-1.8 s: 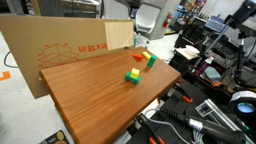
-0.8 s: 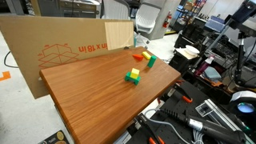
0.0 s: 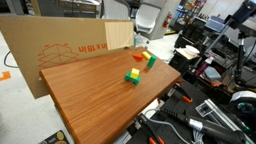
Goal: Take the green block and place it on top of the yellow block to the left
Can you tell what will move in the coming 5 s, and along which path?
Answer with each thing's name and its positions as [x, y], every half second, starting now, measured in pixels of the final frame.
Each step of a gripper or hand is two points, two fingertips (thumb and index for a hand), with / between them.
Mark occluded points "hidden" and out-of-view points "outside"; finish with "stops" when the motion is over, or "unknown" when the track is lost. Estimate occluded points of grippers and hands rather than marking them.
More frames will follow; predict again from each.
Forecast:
human hand: outside outside outside outside [247, 64]/[241, 68] [229, 64]/[223, 68] [222, 66]/[215, 70] [216, 67]/[209, 71] [214, 69]/[207, 72] stops
gripper: [233, 27]/[236, 21] [233, 27]/[236, 21] [233, 27]/[236, 21] [233, 27]/[236, 22] [210, 44]/[204, 44] [184, 54]/[173, 56] [169, 54]/[155, 56] [161, 54]/[147, 56] [159, 58]/[145, 60] [158, 60]/[147, 62] [155, 61]/[150, 62]

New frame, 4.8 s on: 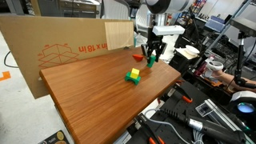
green cylinder block: [151, 61] [150, 50] [150, 39] [149, 32] [146, 43] [143, 54] [142, 60] [140, 60] [141, 62] [141, 62] [140, 60]
human hand: [214, 68]/[207, 71] outside outside outside outside [248, 75]/[241, 78] [245, 75]/[238, 79] [237, 75]/[229, 79] [234, 75]/[227, 79] stops
gripper: [156, 62]/[150, 63] [155, 60]/[150, 61] [151, 44]/[146, 44] [155, 29]/[150, 30] [150, 40]/[145, 42] [150, 55]/[145, 57] [147, 60]/[142, 62] [145, 61]/[141, 63] [147, 64]/[142, 66] [147, 62]/[142, 64] [145, 60]/[140, 62]

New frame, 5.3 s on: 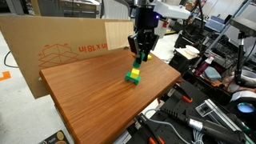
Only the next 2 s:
human hand: [233, 77]/[225, 81] [240, 76]/[231, 80] [246, 75]/[238, 79] [248, 75]/[239, 79] outside
gripper: [144, 61]/[139, 63] [143, 62]/[138, 64] [143, 66]/[138, 68] [146, 63]/[135, 68] [157, 50]/[144, 54]

